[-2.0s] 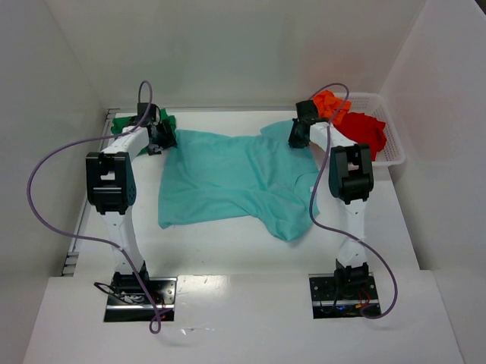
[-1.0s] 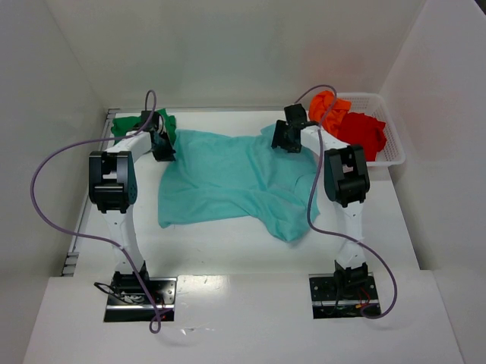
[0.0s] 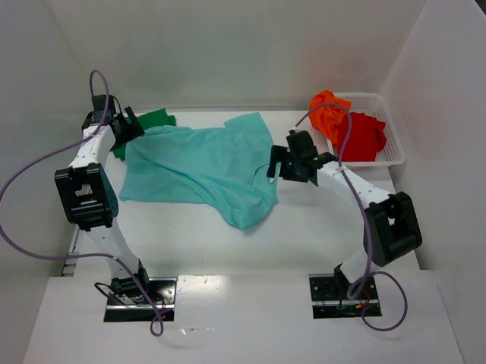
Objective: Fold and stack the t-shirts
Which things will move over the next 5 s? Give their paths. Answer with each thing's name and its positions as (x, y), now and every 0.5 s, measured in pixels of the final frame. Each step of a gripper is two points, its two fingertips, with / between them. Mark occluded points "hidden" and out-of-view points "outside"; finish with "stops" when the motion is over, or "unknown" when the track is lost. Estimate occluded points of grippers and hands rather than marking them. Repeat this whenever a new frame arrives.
robot's left gripper: (122, 146)/(141, 135) (125, 170)/(145, 156) (130, 180)/(150, 165) (130, 182)/(149, 168) (131, 184)/(150, 170) (128, 185)/(146, 170) (129, 185)/(146, 170) (126, 192)/(142, 174) (123, 200)/(135, 180) (119, 211)/(128, 189) (121, 214)/(128, 194)
robot's right gripper: (268, 175)/(289, 178) (245, 209)/(267, 209) (239, 234)/(262, 229) (241, 211)/(254, 210) (238, 196)/(259, 195) (245, 202)/(267, 202) (242, 210)/(263, 210) (236, 211)/(254, 209) (247, 211)/(251, 211) (247, 209)/(251, 209) (245, 208)/(250, 207)

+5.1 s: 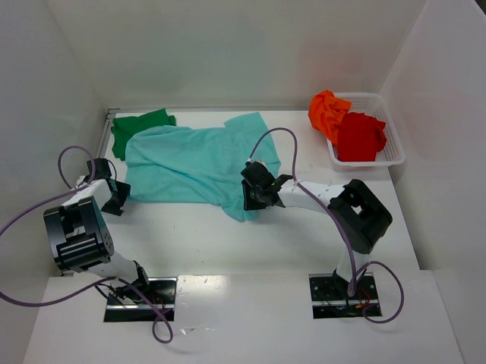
teal t-shirt: (208, 165) (208, 165) (210, 161) (219, 153) (230, 164) (227, 177) (223, 189) (229, 141) (232, 136) (232, 189) (229, 236)
robot's left gripper: (121, 210)/(127, 195) (122, 205)/(125, 197) (125, 197)/(125, 197) (125, 145)/(125, 145) (103, 143)/(103, 143) (92, 159)/(92, 159) (91, 141)/(91, 141) (104, 108)/(104, 108) (96, 87)/(96, 87) (59, 152)/(59, 152) (118, 136)/(118, 136)
robot's right gripper: (245, 207)/(250, 207) (245, 207)/(250, 207) (250, 199)/(250, 199) (269, 159)/(269, 159) (321, 141)/(321, 141) (356, 145)/(356, 145) (334, 120)/(334, 120) (318, 95)/(318, 95) (331, 67)/(331, 67) (386, 120)/(386, 120) (316, 131)/(316, 131)

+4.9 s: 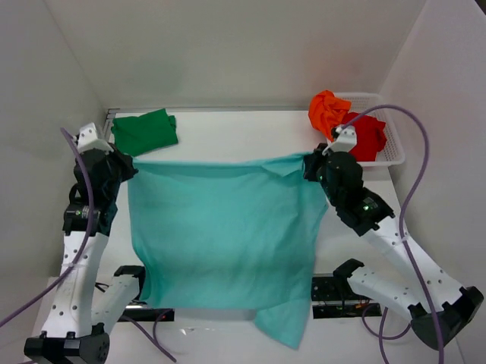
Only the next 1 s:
teal t-shirt: (228, 240) (232, 219) (233, 206)
robot's left gripper: (129, 156)/(129, 156) (137, 167)/(137, 167) (143, 146)/(143, 146)
robot's right gripper: (305, 159)/(305, 159) (298, 173)/(298, 173) (299, 155)/(299, 155)

